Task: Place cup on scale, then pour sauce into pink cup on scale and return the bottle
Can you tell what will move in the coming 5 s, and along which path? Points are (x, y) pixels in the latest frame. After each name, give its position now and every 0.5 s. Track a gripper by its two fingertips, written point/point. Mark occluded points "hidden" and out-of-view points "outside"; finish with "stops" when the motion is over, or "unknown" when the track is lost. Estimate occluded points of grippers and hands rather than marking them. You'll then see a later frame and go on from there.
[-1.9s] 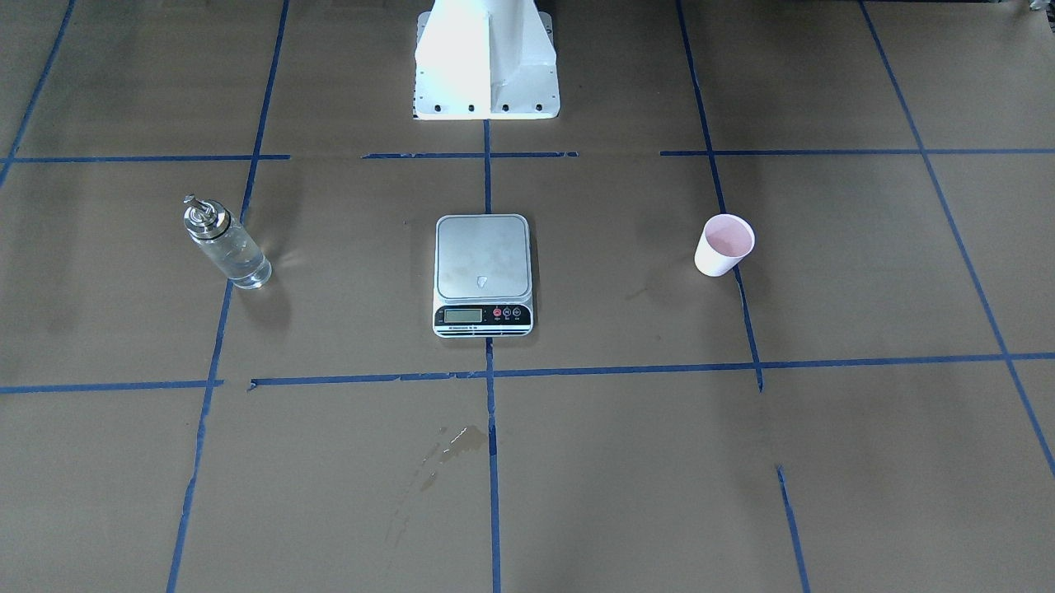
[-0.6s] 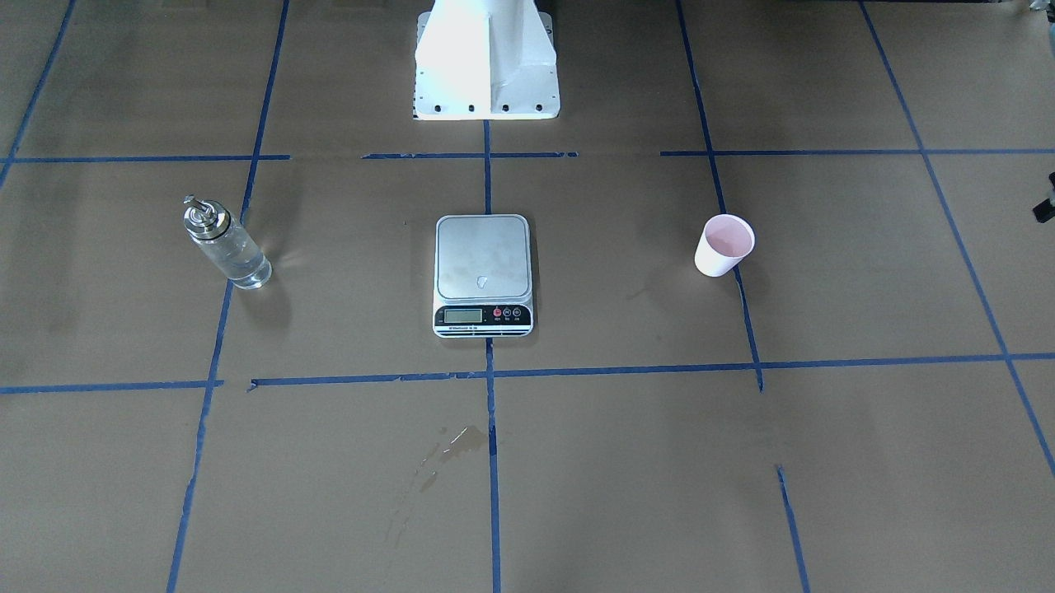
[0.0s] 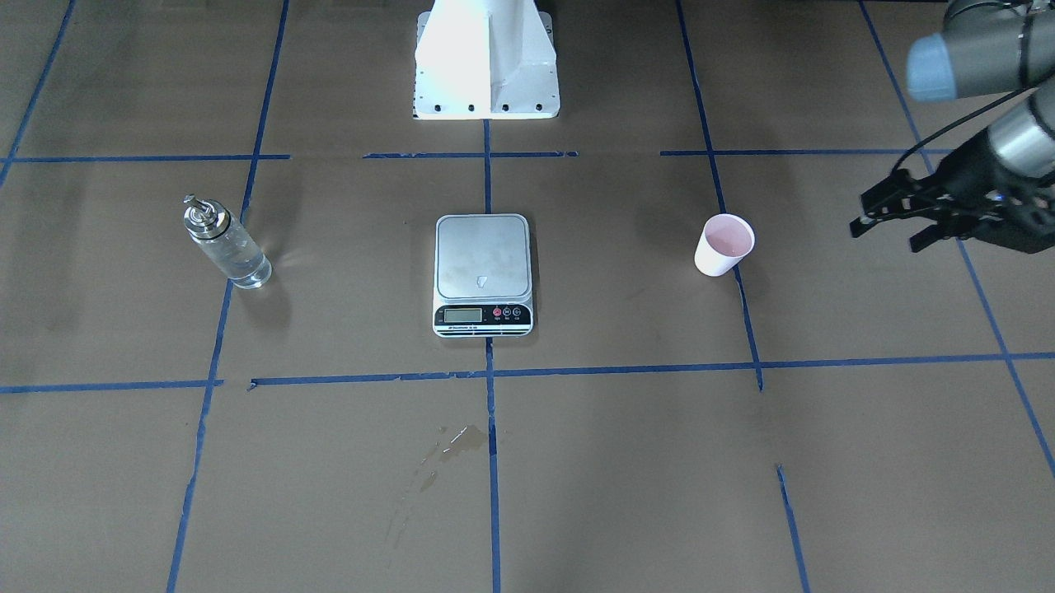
pink cup: (724, 245) (724, 245) (724, 245) (724, 245) (724, 245) (710, 243) (695, 241) (643, 239) (569, 238) (495, 236) (477, 237)
robot's left gripper: (878, 249)/(823, 236) (801, 255)/(751, 246) (785, 251)/(734, 242) (773, 243)/(724, 234) (758, 241)/(722, 235) (747, 242)/(732, 240) (738, 242)/(737, 242) (612, 216)/(610, 216) (502, 215)/(500, 215) (498, 224)/(496, 224) (506, 228)/(505, 228)
robot's right gripper: outside outside outside outside outside outside outside outside outside (34, 190)/outside (72, 172)/(24, 210)

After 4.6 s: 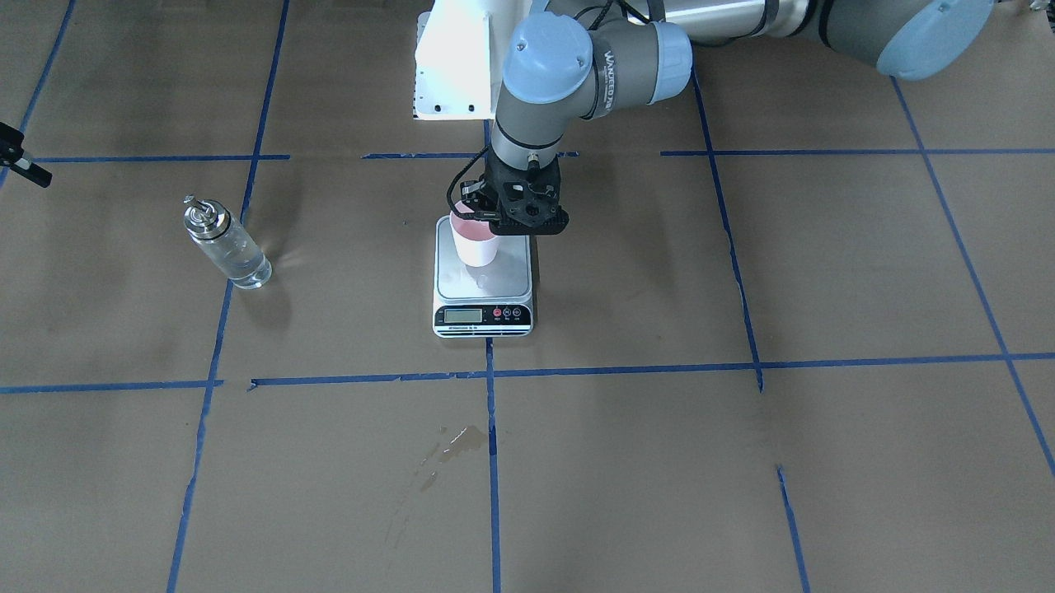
robot's left gripper: (501, 226)/(499, 226) (507, 228)/(505, 229) (508, 231)/(506, 231) (516, 222)/(479, 221) (513, 210)/(471, 207) (539, 228)/(496, 225) (664, 272)/(612, 266) (729, 285)/(673, 278) stops
robot's right gripper: (49, 184)/outside (79, 170)/(32, 207) (108, 161)/(61, 197) (151, 160)/(106, 195) (192, 144)/(147, 181) (242, 161)/(193, 191) (256, 179)/(202, 200) (248, 191)/(191, 206) (241, 201)/(181, 211) (247, 214)/(188, 223) (252, 216)/(191, 225)

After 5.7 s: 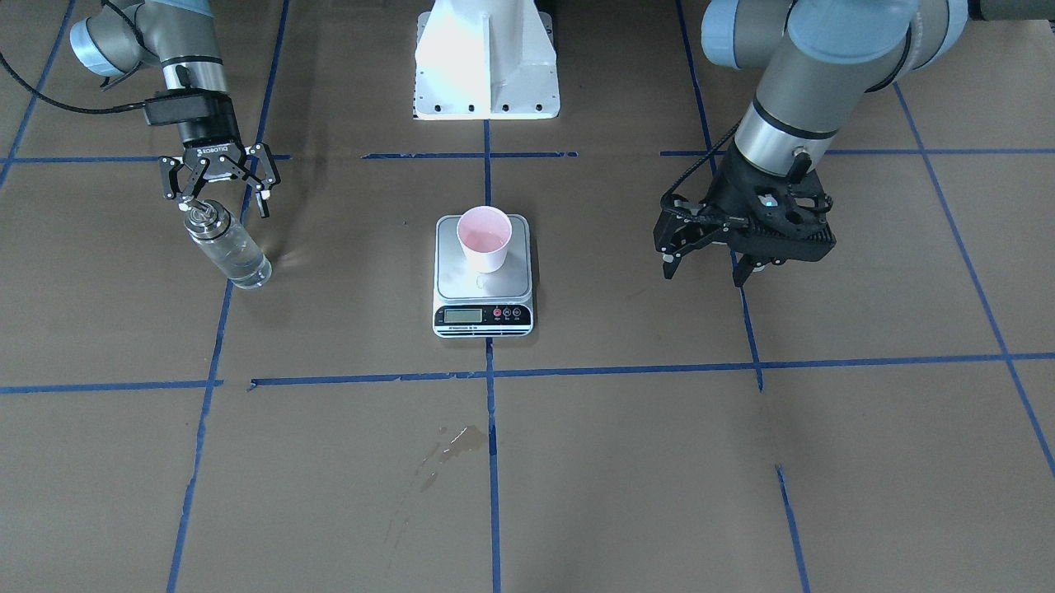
clear glass bottle with metal spout: (229, 245) (229, 245) (229, 245) (229, 245) (232, 241) (234, 237) (245, 233) (290, 226) (330, 220) (363, 214) (374, 228)
robot's left gripper: (734, 281)/(670, 273) (736, 281)/(671, 273) (736, 281)/(671, 273) (738, 281)/(671, 273) (737, 279)/(670, 271) (738, 269)/(670, 262) (739, 268)/(672, 261) (749, 271)/(681, 264) (786, 282)/(717, 271) (793, 284)/(724, 273) (795, 284)/(725, 273)
robot's right gripper: (267, 219)/(206, 230) (264, 224)/(202, 234) (261, 234)/(198, 244) (267, 247)/(204, 257) (264, 252)/(204, 261) (256, 258)/(211, 265) (278, 247)/(229, 254) (330, 243)/(279, 245) (375, 233)/(331, 233) (383, 227)/(353, 227) (383, 238)/(362, 239)

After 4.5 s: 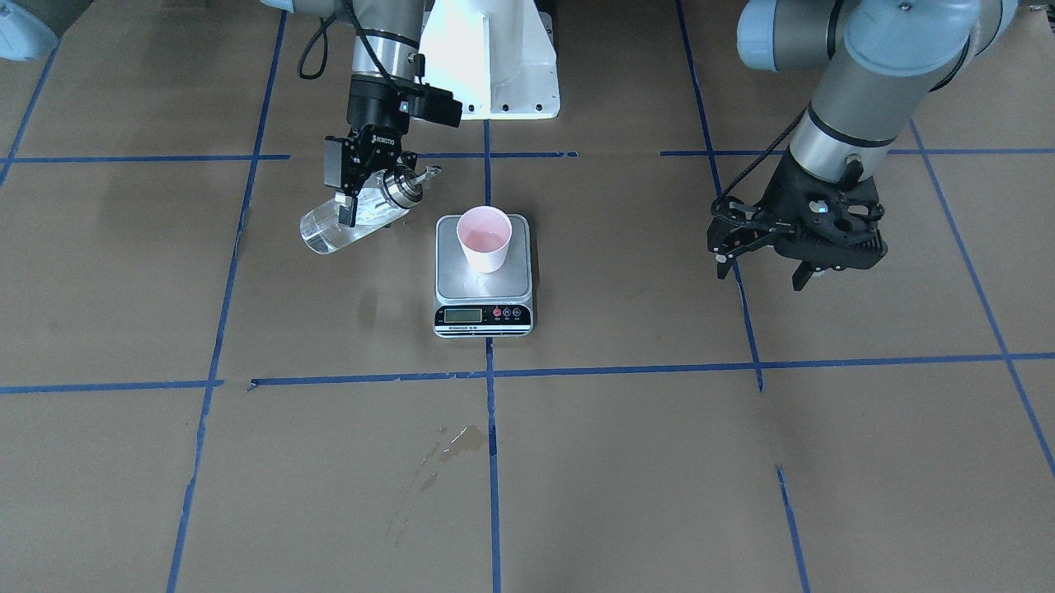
clear glass bottle with metal spout: (363, 214) (374, 228) (381, 239) (377, 241) (372, 243) (367, 244) (361, 243) (354, 239) (355, 236) (367, 234) (372, 231)
robot's right gripper: (383, 227)/(353, 227) (382, 238)/(362, 239) (394, 252)/(384, 255) (383, 253)/(382, 258) (378, 254)/(383, 259) (368, 255)/(377, 260) (364, 254)/(375, 260) (363, 253)/(373, 259) (353, 251)/(350, 252) (379, 245)/(360, 241) (397, 247)/(360, 246)

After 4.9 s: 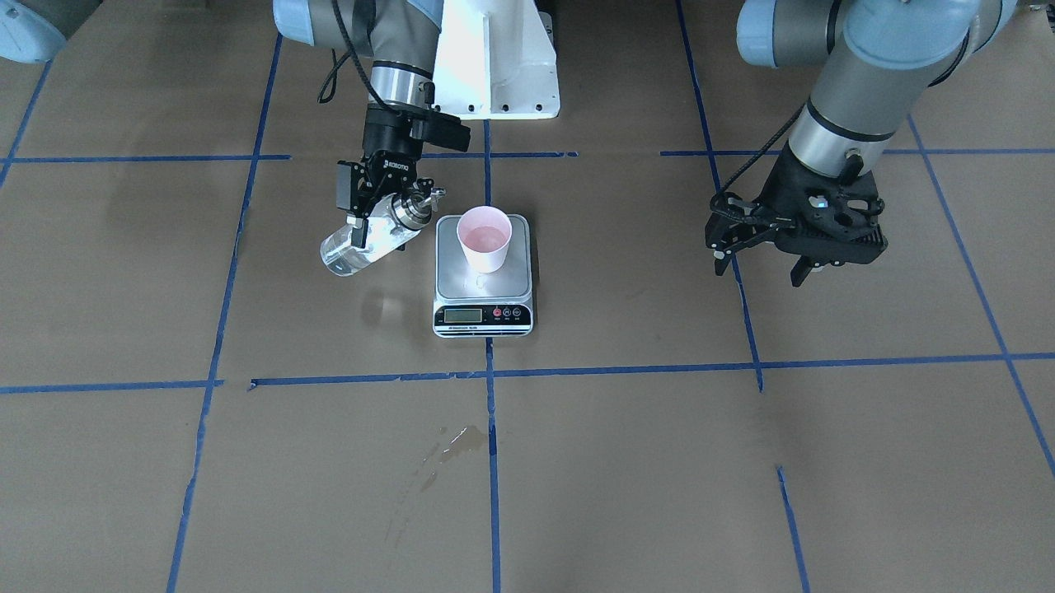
clear glass bottle with metal spout: (377, 232) (340, 223) (298, 221) (248, 242) (224, 255) (224, 260) stops
robot's left gripper: (792, 280)/(721, 270) (792, 280)/(721, 269) (793, 280)/(721, 269) (790, 275)/(719, 264) (790, 272)/(718, 261) (791, 272)/(719, 261) (791, 271)/(719, 261) (791, 271)/(719, 260) (793, 271)/(721, 261) (799, 272)/(726, 262) (822, 276)/(748, 266)
robot's right gripper: (397, 248)/(363, 246) (367, 238)/(321, 236) (319, 239)/(271, 238) (255, 262)/(210, 261) (245, 274)/(200, 271) (244, 278)/(199, 275) (246, 280)/(202, 277) (248, 279)/(204, 276) (260, 273)/(198, 269) (258, 253)/(194, 251) (241, 217)/(177, 216)

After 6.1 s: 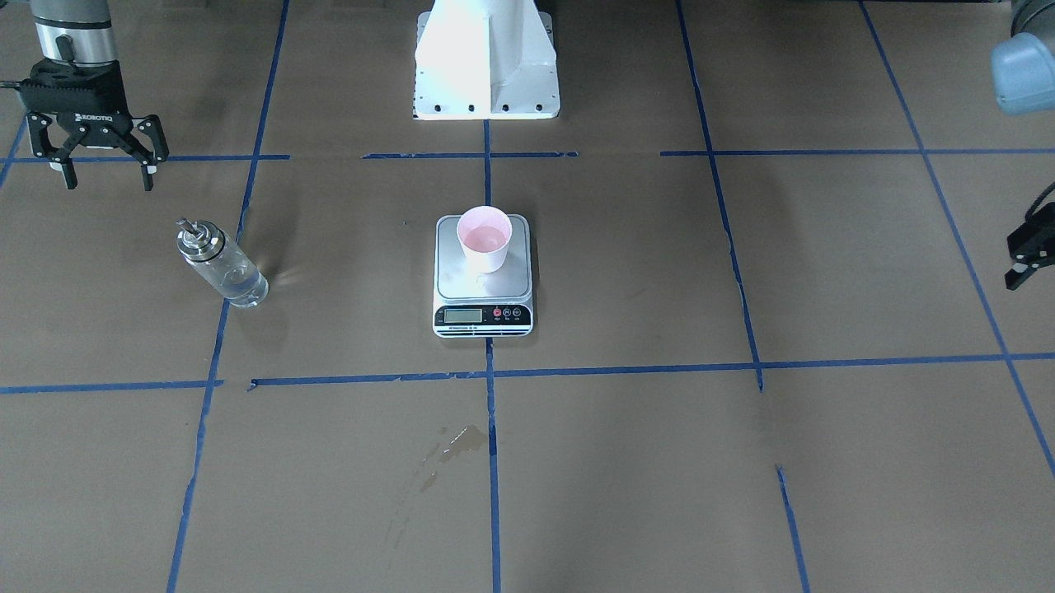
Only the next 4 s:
robot's left gripper: outside/(1009, 284) outside outside outside outside outside outside outside outside
robot's right gripper: (150, 190)/(79, 189) (52, 196)/outside outside outside outside outside outside outside outside

